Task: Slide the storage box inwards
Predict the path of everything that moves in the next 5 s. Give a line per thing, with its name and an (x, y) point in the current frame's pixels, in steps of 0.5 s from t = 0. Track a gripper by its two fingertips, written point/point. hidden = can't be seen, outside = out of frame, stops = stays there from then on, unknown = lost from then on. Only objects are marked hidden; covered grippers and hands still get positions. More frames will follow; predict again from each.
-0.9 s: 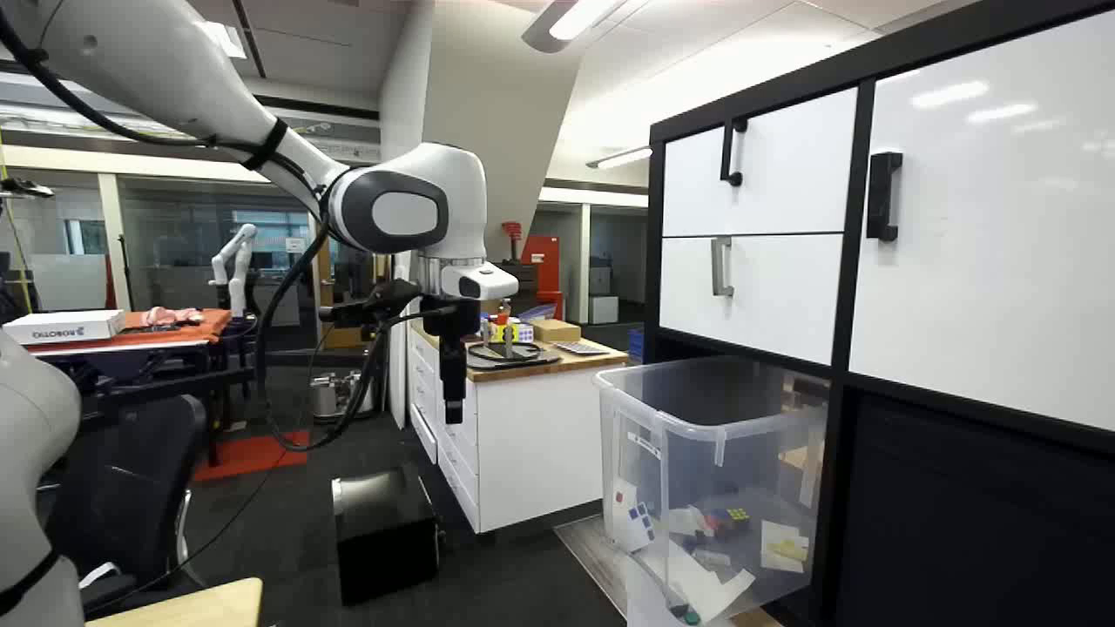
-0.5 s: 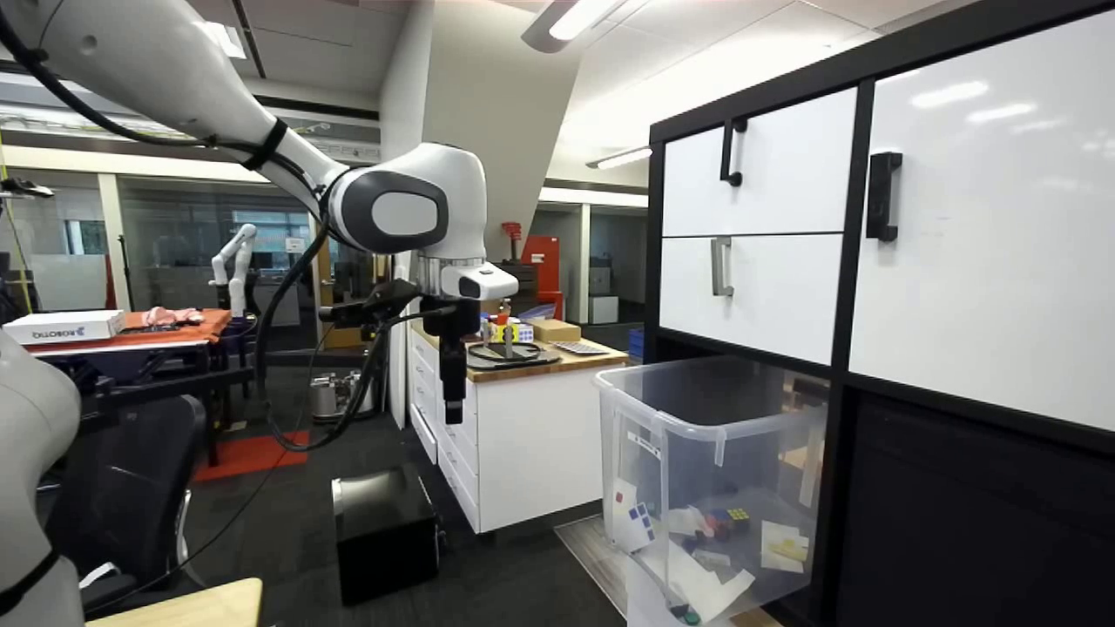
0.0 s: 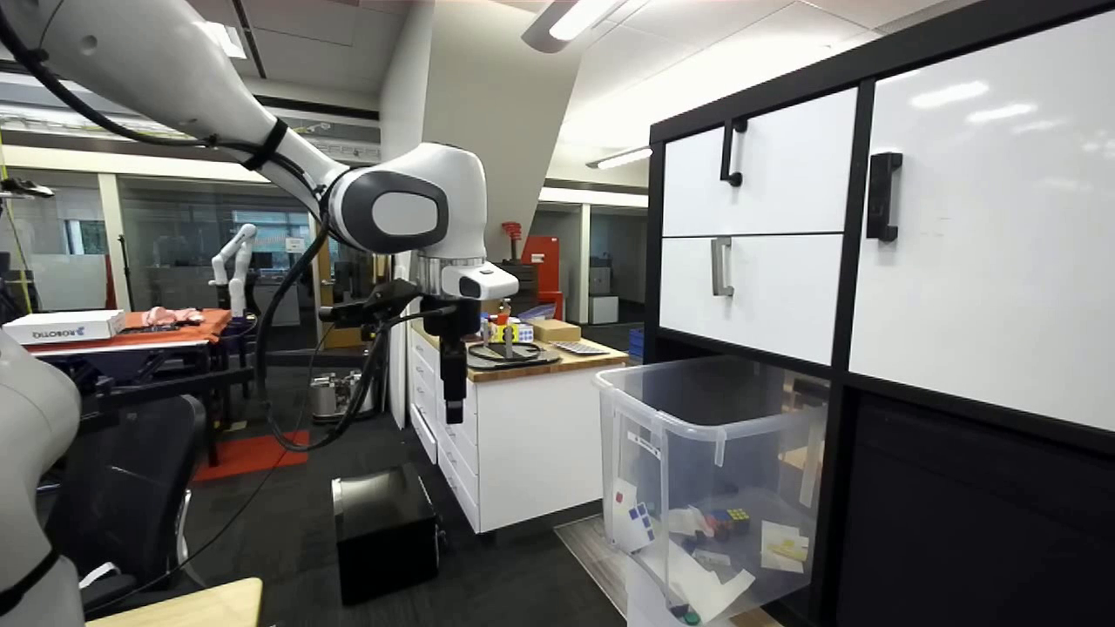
clear plastic storage box: (714, 495) (714, 495) (714, 495) (714, 495) (716, 494) (729, 489) (739, 485) (751, 480) (758, 475) stops
gripper: (457, 421)/(454, 395) (493, 432)/(484, 405) (542, 448)/(521, 423) (597, 455)/(571, 429) (635, 456)/(610, 435) (639, 448)/(629, 439) (643, 441)/(641, 440) (660, 431)/(658, 430) (670, 426)/(668, 425) (672, 423)/(671, 422) (680, 429)/(666, 422)

